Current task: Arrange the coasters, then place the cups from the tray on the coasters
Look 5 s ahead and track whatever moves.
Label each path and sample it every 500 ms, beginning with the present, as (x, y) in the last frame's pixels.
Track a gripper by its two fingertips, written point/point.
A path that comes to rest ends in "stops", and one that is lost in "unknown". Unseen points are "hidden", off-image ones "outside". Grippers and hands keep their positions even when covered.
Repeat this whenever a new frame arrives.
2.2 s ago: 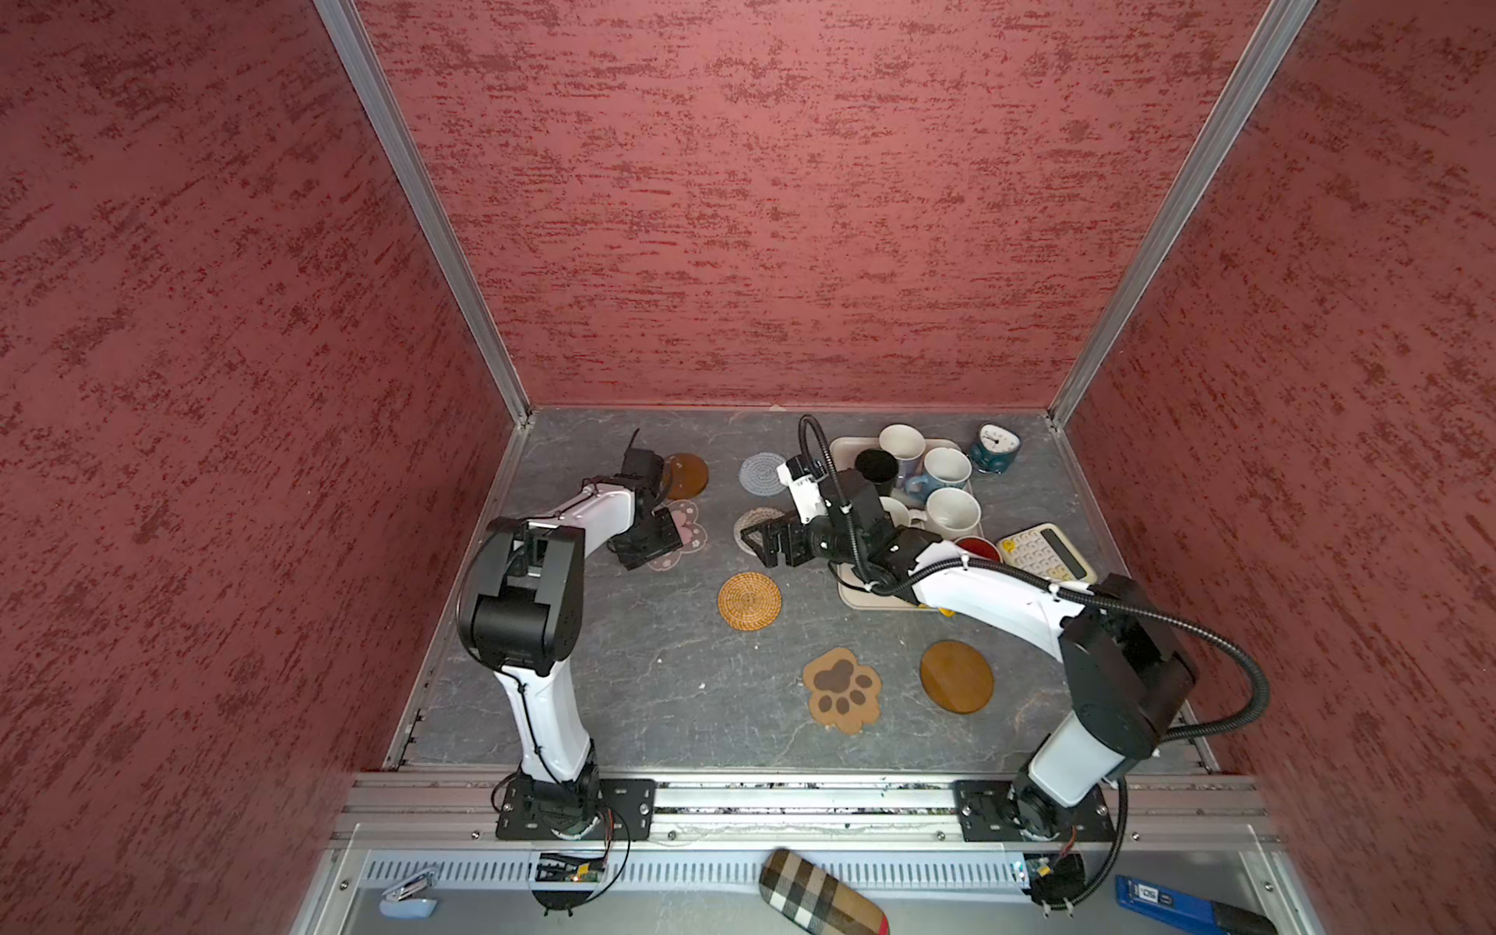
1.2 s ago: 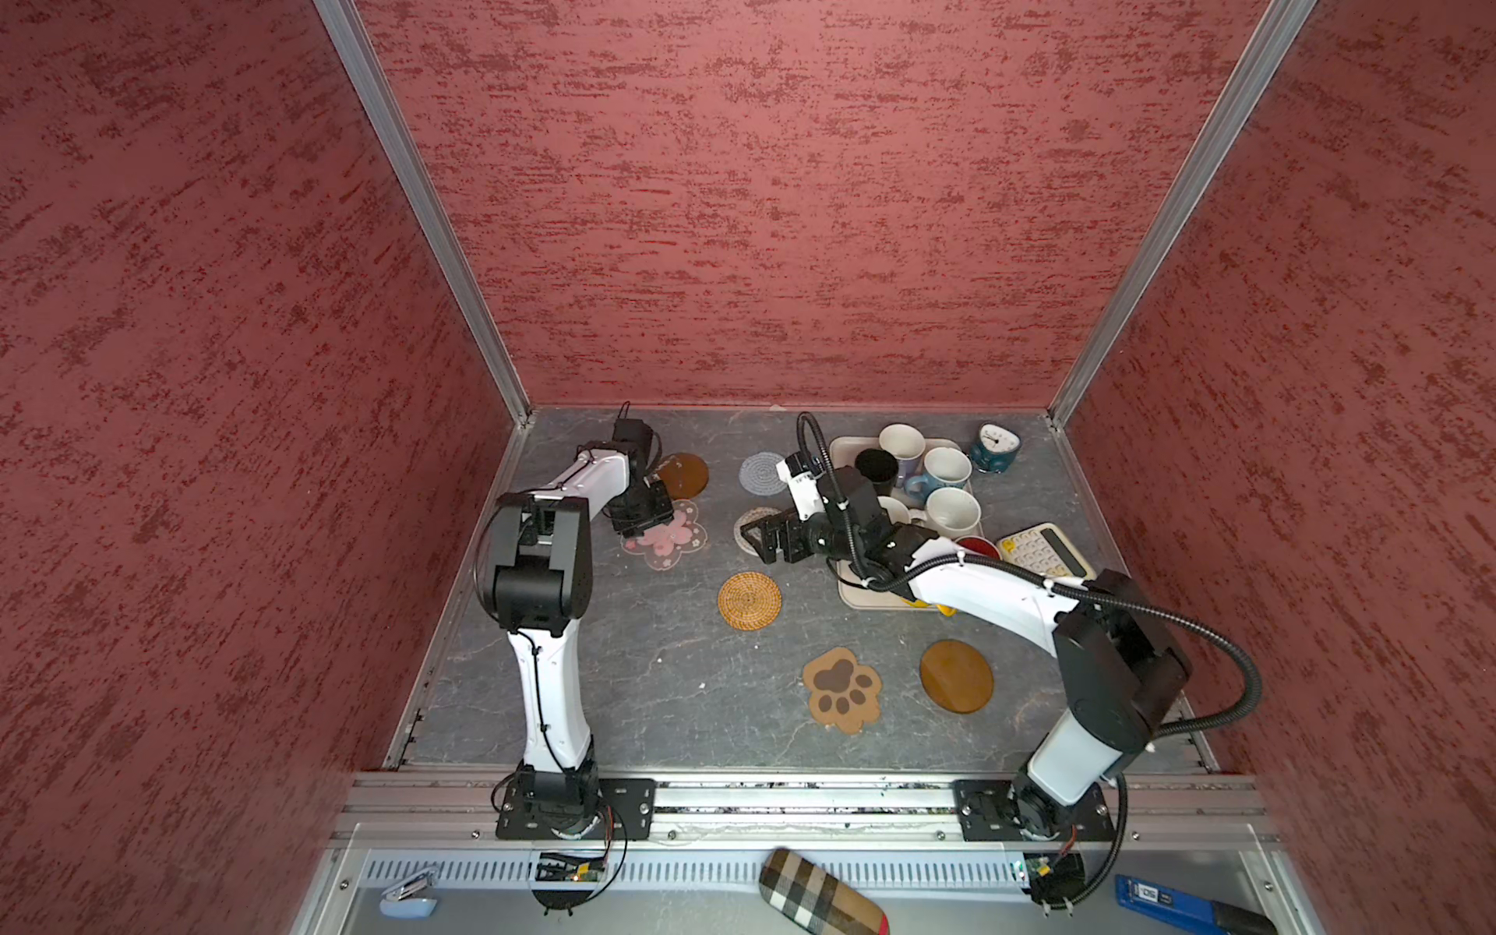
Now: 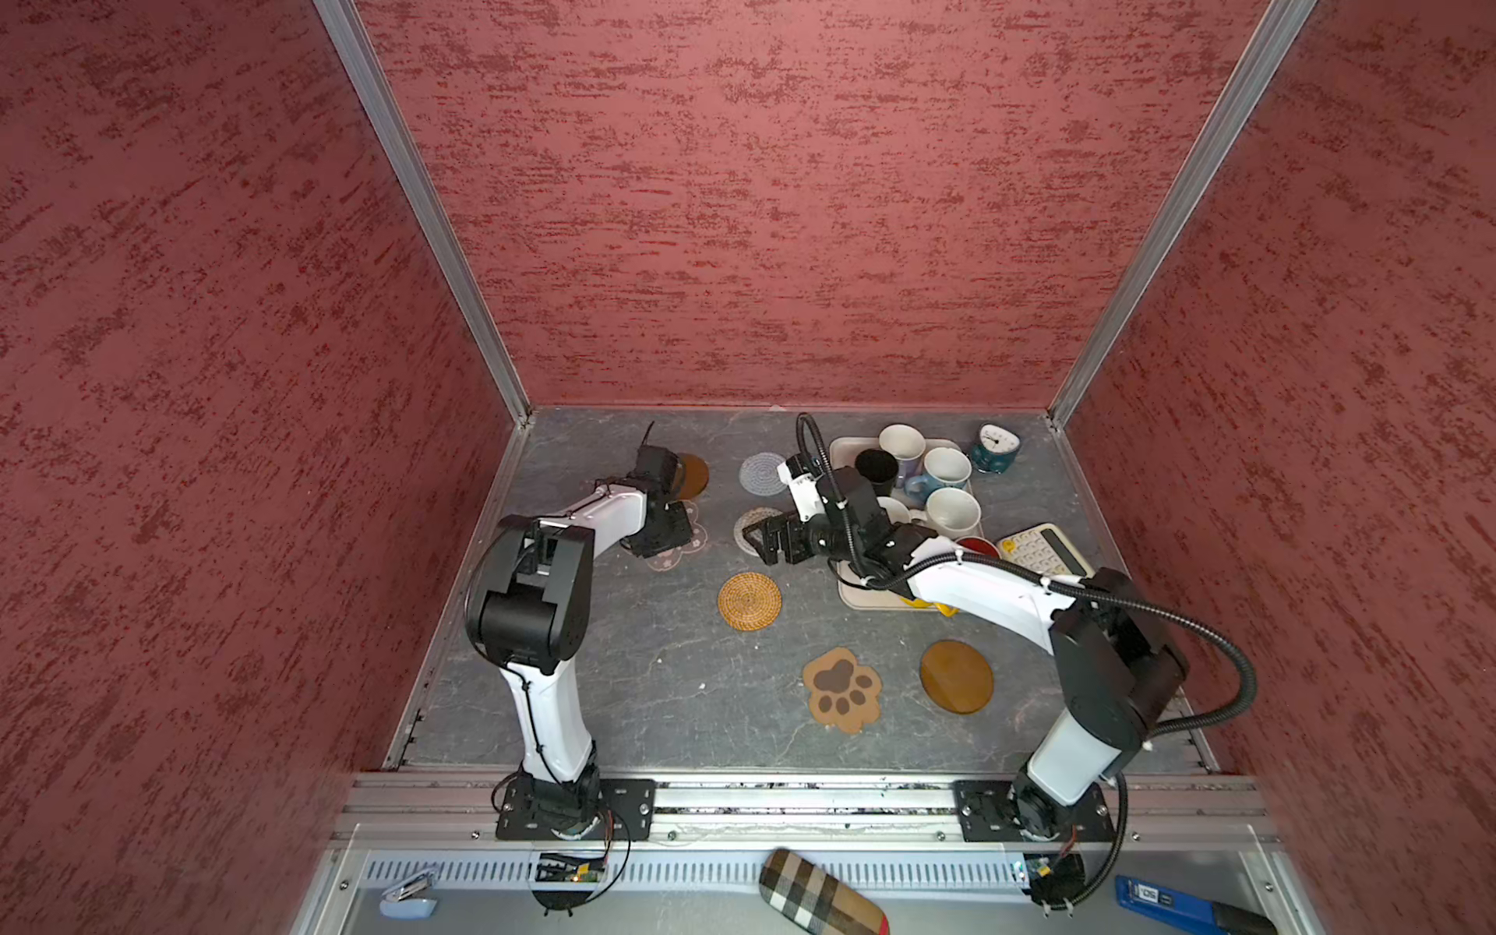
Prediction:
paw-shaped cork coaster: (841, 690) (841, 690) (841, 690) (841, 690) (841, 690) (841, 690) (841, 689) (827, 687) (795, 686) (773, 687) (769, 690)
robot's left gripper: (663, 546)/(683, 539) (660, 553)/(691, 542) (657, 536)/(710, 518) (659, 563)/(714, 548) (653, 563)/(707, 548) (650, 558)/(704, 543) (653, 559)/(707, 543) (653, 559)/(708, 543) (649, 561)/(704, 545) stops
robot's right gripper: (746, 531)/(789, 517) (748, 537)/(791, 522) (780, 565)/(827, 549) (819, 661)/(860, 645) (809, 684)/(841, 670) (788, 687)/(829, 665) (821, 695)/(872, 674) (820, 712)/(870, 692) (795, 705)/(841, 687) (755, 689)/(799, 671) (780, 701)/(825, 677)

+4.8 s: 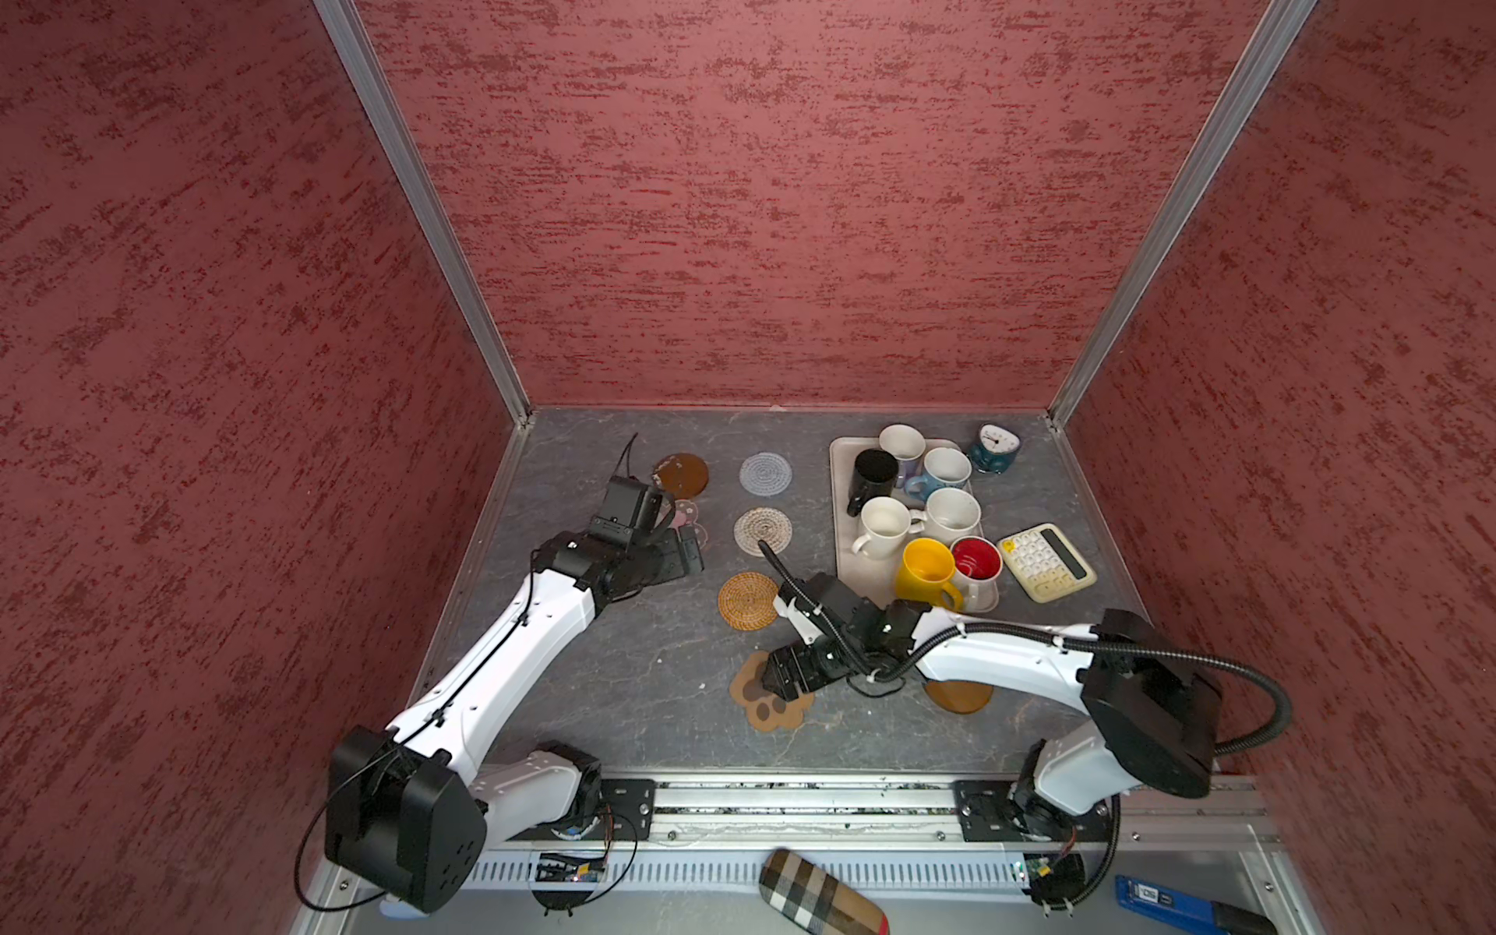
paw-shaped cork coaster: (769, 690) (769, 690) (767, 690) (754, 690) (738, 692) (734, 694) (732, 694) (722, 694) (696, 683) (664, 666) (666, 626)
robot's left gripper: (640, 568)/(697, 551) (641, 567)/(697, 551) (634, 568)/(690, 551) (584, 531)/(641, 502) (564, 538)/(624, 507) (564, 538)/(623, 507) (565, 538)/(623, 507) (567, 540)/(624, 509) (551, 538)/(608, 504) (533, 535)/(587, 495) (528, 530)/(577, 487)
robot's right gripper: (763, 686)/(804, 668) (782, 722)/(825, 689) (769, 727)/(810, 684) (750, 718)/(790, 675) (712, 702)/(754, 659) (737, 717)/(774, 669) (748, 741)/(779, 689) (738, 734)/(766, 688) (704, 716)/(736, 674) (669, 695)/(705, 656) (675, 652)/(713, 621)

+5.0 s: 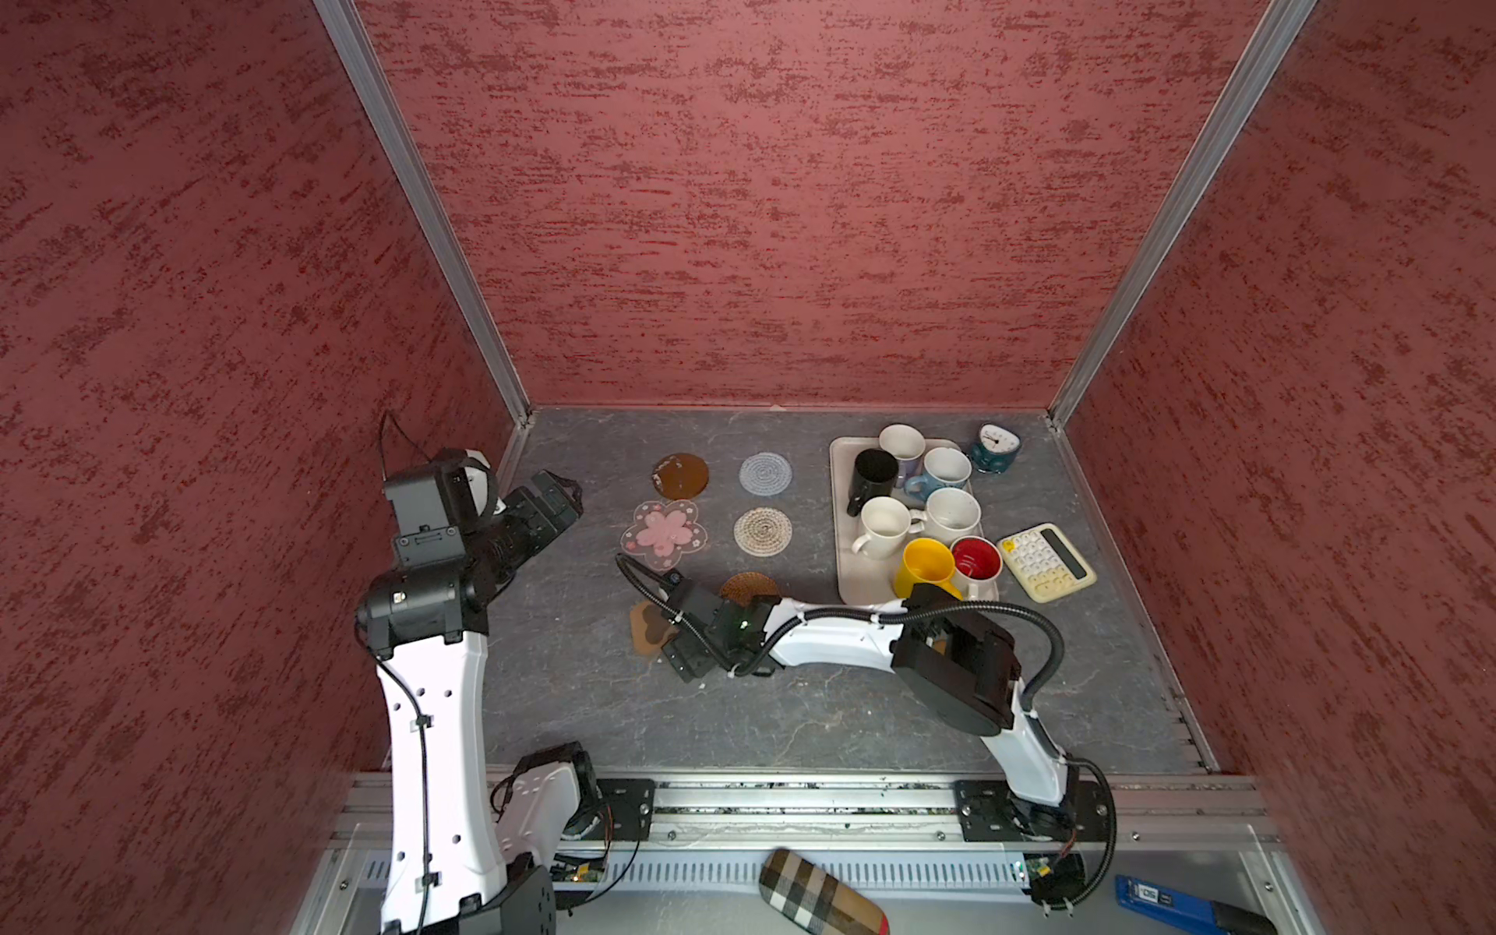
robot's left gripper: (528, 530)/(577, 487) (530, 538)/(576, 493) (560, 535)/(610, 496) (654, 532)/(711, 511) (695, 532)/(751, 517) (680, 543)/(734, 524) (674, 545)/(727, 525) stops
robot's right gripper: (675, 652)/(713, 621) (665, 650)/(702, 618) (672, 644)/(710, 613) (786, 624)/(832, 602) (881, 624)/(935, 626) (931, 617)/(982, 641) (939, 630)/(989, 660) (938, 631)/(987, 663) (940, 632)/(989, 667) (948, 649)/(1001, 686) (922, 661)/(977, 691)

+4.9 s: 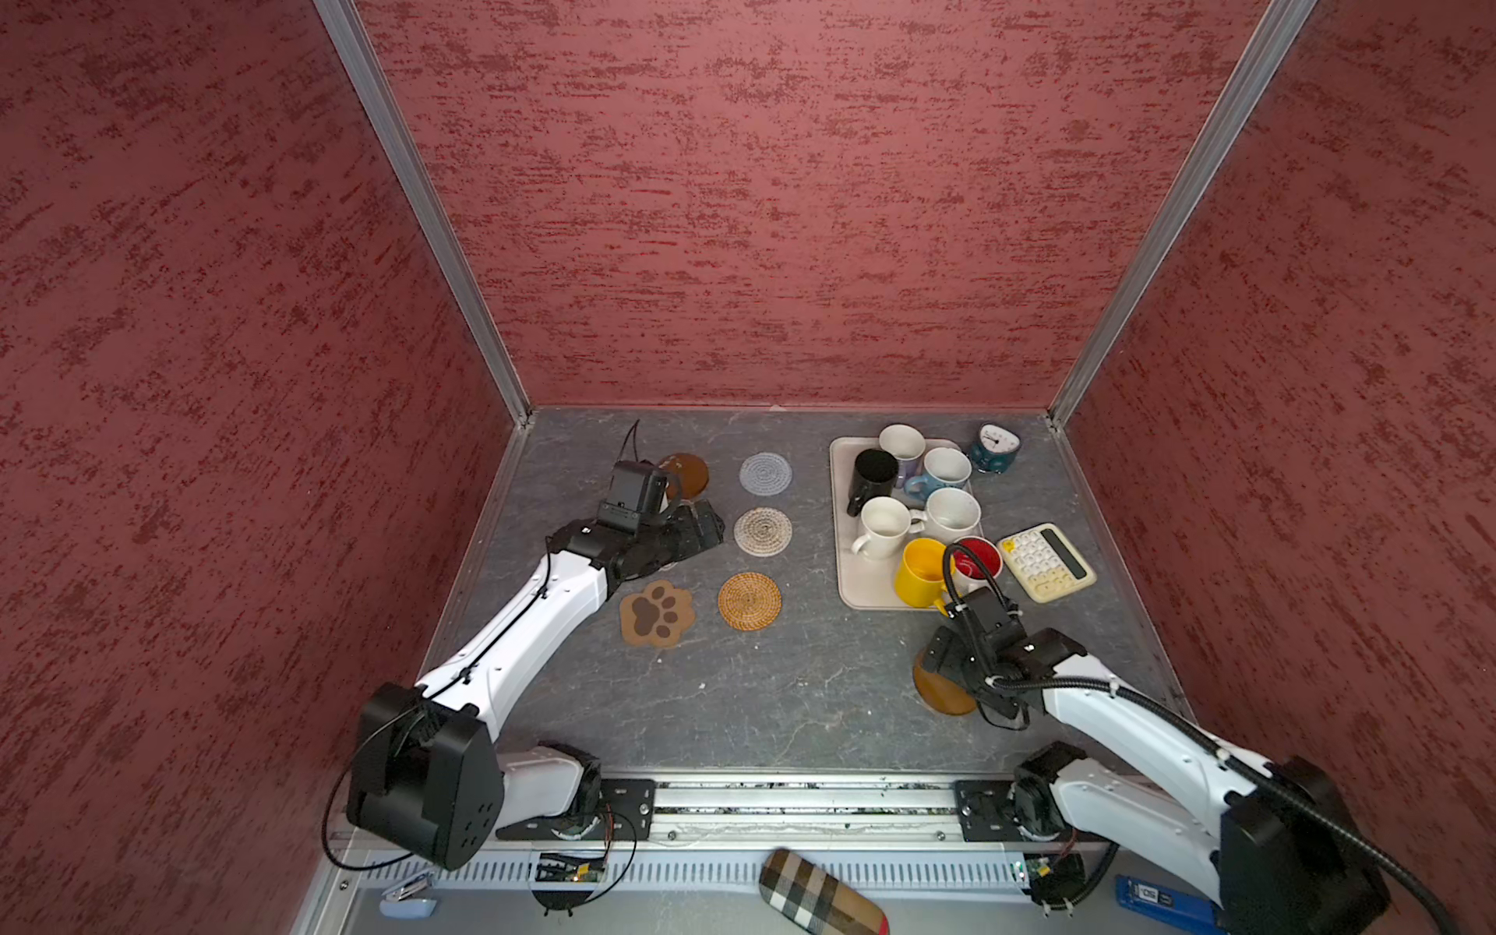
round brown wooden coaster: (947, 680) (914, 671) (874, 659) (818, 654) (788, 664) (758, 674) (744, 678) stops
robot's left gripper: (672, 547)/(722, 525) (670, 546)/(720, 524) (650, 549)/(700, 523) (631, 551)/(680, 523) (623, 554)/(673, 525) (621, 559)/(670, 529) (621, 558)/(670, 528) (625, 553)/(674, 524) (688, 517)/(742, 502) (768, 486)/(820, 489) (821, 501)/(858, 518)
robot's right gripper: (928, 659)/(983, 691) (892, 659)/(949, 683) (853, 654)/(908, 659) (801, 659)/(850, 646) (754, 675)/(801, 653) (743, 692)/(786, 666) (738, 701)/(780, 674) (733, 692)/(779, 658) (777, 623)/(825, 598) (881, 567)/(931, 564) (934, 539)/(983, 552)

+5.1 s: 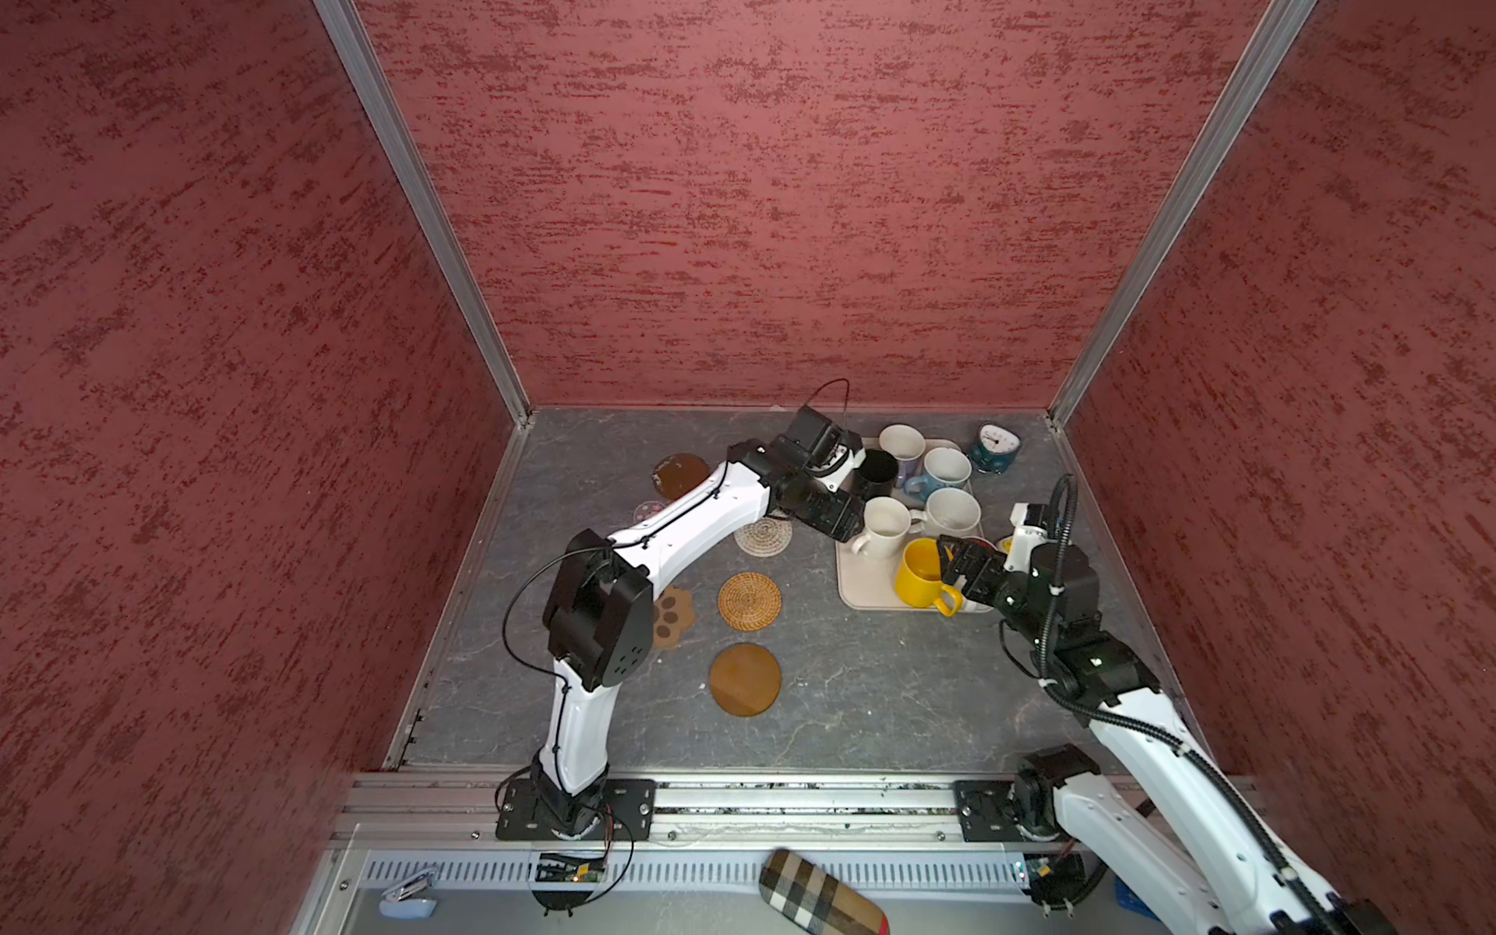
cream white mug: (881, 526) (881, 526) (881, 526) (881, 526) (878, 522) (875, 521) (828, 510) (759, 494) (722, 478) (693, 461) (672, 446)
robot's left gripper: (826, 509)/(862, 528) (838, 526)/(868, 543) (857, 537)/(878, 551) (851, 543)/(866, 553) (854, 548)/(860, 552) (854, 549)/(859, 553) (833, 546)/(838, 550) (753, 535)/(759, 537) (682, 504)/(689, 504) (668, 483)/(674, 482) (666, 477)/(672, 477)
robot's right gripper: (940, 539)/(989, 555) (958, 531)/(1004, 554) (961, 537)/(1008, 562) (960, 540)/(1006, 565) (960, 539)/(1006, 564) (961, 540)/(1006, 565) (963, 539)/(1008, 560) (938, 543)/(979, 561) (863, 516)/(904, 523) (822, 490)/(862, 494) (817, 492)/(855, 497)

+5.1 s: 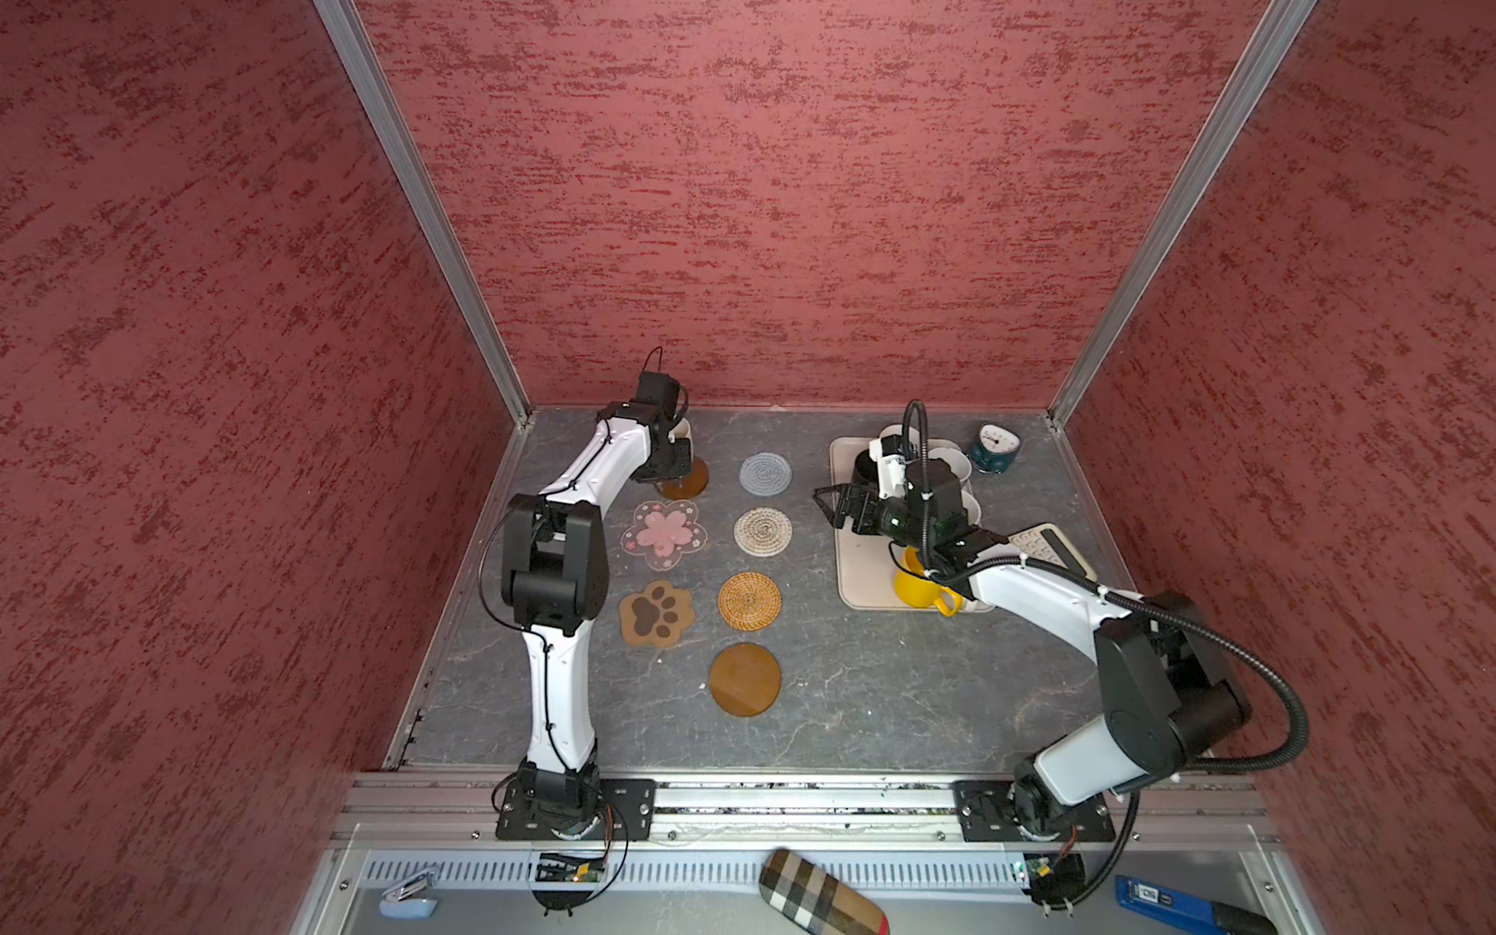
robot's left gripper: (666, 473)/(672, 473) (668, 476)/(674, 476) (669, 479)/(675, 479) (663, 478)/(687, 477) (647, 471)/(696, 471) (655, 443)/(713, 445) (711, 520)/(767, 530) (727, 550)/(782, 562) (723, 550)/(779, 562) (717, 555)/(772, 566) (699, 555)/(755, 562)
robot's right gripper: (816, 492)/(854, 496) (814, 492)/(852, 496) (815, 492)/(852, 496) (816, 493)/(853, 497) (827, 492)/(869, 494) (853, 495)/(903, 498) (901, 560)/(951, 573) (911, 576)/(962, 591) (904, 587)/(955, 600) (900, 598)/(946, 608) (908, 587)/(946, 594)

